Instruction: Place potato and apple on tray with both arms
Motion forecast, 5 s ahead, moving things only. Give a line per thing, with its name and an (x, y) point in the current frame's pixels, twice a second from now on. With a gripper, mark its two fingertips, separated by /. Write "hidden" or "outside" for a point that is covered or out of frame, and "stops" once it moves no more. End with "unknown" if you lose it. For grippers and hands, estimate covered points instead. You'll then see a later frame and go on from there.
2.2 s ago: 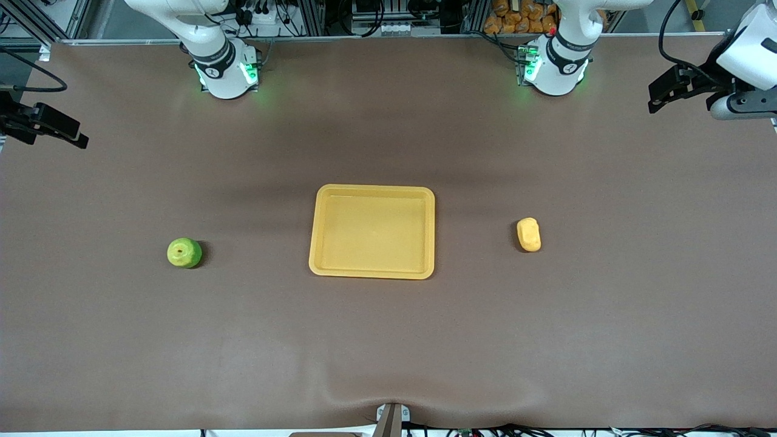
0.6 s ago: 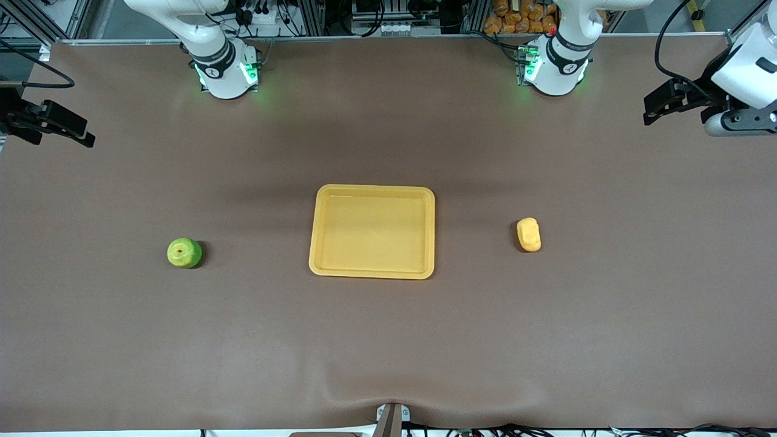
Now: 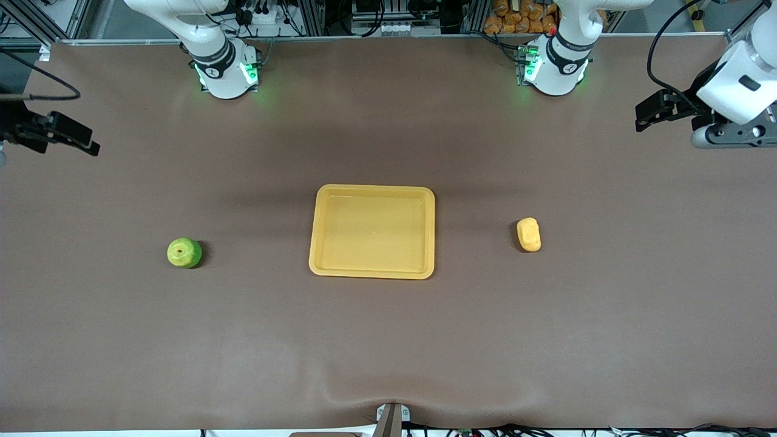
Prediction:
robot's left gripper: (644, 131)/(697, 129) (636, 137)/(688, 136) (624, 152)/(674, 151) (606, 171)/(653, 172) (593, 190)/(638, 191) (577, 194)/(621, 195) (568, 202)/(611, 203) (552, 216)/(592, 218) (539, 232)/(575, 229) (530, 238)/(564, 234) (527, 243)/(560, 238)
robot's right gripper: (49, 150)/(97, 152) (82, 193)/(125, 195) (112, 217)/(153, 218) (118, 234)/(158, 236) (135, 248)/(172, 250) (143, 258)/(177, 259) (153, 263)/(185, 264) (160, 259)/(191, 260) (163, 255)/(193, 255) (171, 253)/(197, 254) (171, 253)/(197, 253)

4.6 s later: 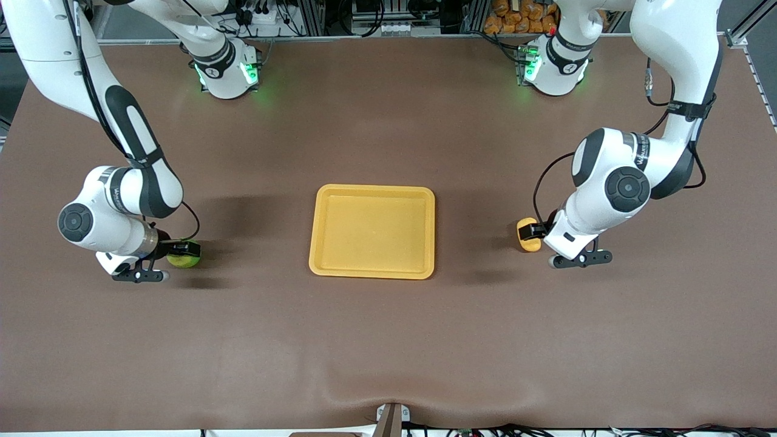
green apple: (185, 252) (183, 252) (182, 252) (177, 254) (176, 261) (209, 255) (246, 248) (276, 243) (283, 239) (303, 233) (320, 229)
yellow potato: (528, 234) (528, 234) (528, 234) (528, 234) (528, 234) (526, 235) (525, 241) (519, 247) (507, 244) (485, 230) (455, 226)
robot's left gripper: (529, 240)/(563, 235) (525, 245)/(558, 239) (519, 246)/(551, 240) (517, 242)/(548, 236) (518, 239)/(547, 234) (522, 238)/(540, 235) (522, 242)/(538, 240) (515, 251)/(532, 250) (501, 243)/(520, 242) (480, 229)/(499, 231) (447, 226)/(466, 227)
robot's right gripper: (171, 253)/(197, 254) (171, 254)/(196, 252) (171, 254)/(196, 252) (166, 254)/(192, 251) (163, 266)/(190, 256) (194, 260)/(222, 248) (228, 251)/(257, 244) (267, 240)/(296, 241) (270, 235)/(296, 245) (288, 228)/(309, 245) (311, 217)/(328, 238)

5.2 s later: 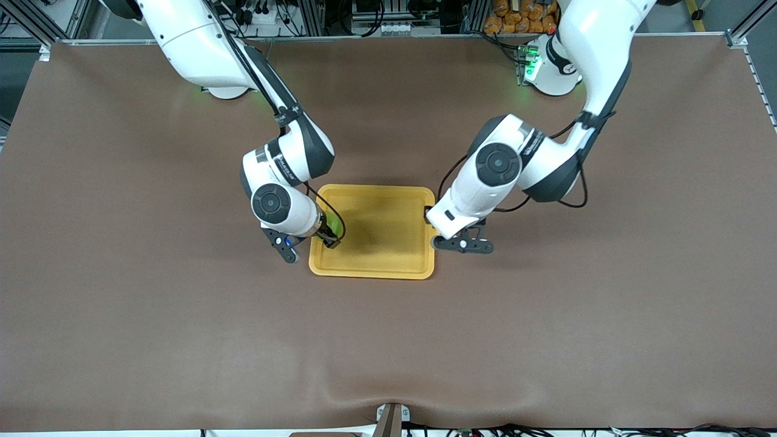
yellow potato: (442, 226) (420, 229) (415, 231) stops
robot's left gripper: (437, 228)/(455, 230) (412, 227)/(429, 229) (405, 229)/(422, 232) (409, 232)/(425, 235) (405, 236)/(432, 241) (437, 247)/(474, 250) (484, 239)/(526, 238) (533, 219)/(578, 212) (563, 189)/(612, 181) (595, 176)/(647, 170) (609, 163)/(663, 157)
robot's right gripper: (317, 216)/(334, 237) (324, 215)/(340, 235) (325, 214)/(341, 234) (327, 209)/(346, 233) (320, 209)/(340, 234) (288, 220)/(313, 241) (230, 235)/(259, 249) (171, 225)/(200, 234) (107, 212)/(145, 217) (63, 191)/(107, 194) (48, 175)/(94, 179)

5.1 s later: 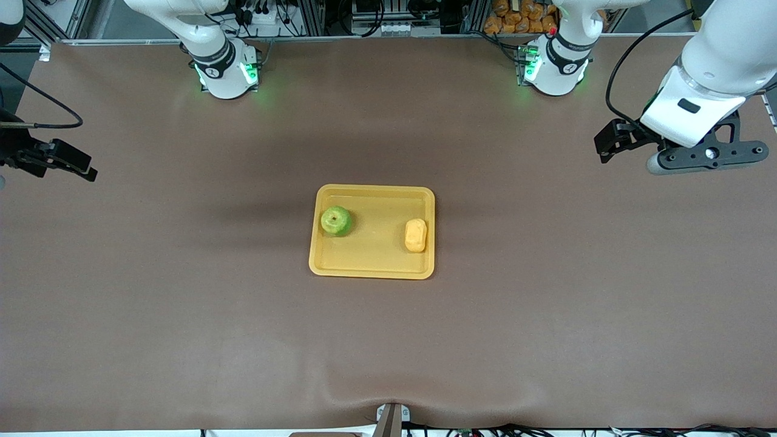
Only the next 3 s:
robot's left gripper: (610, 162)/(664, 156) (618, 160)/(673, 155) (639, 141)/(691, 138) (641, 126)/(693, 125) (646, 126)/(700, 124) stops

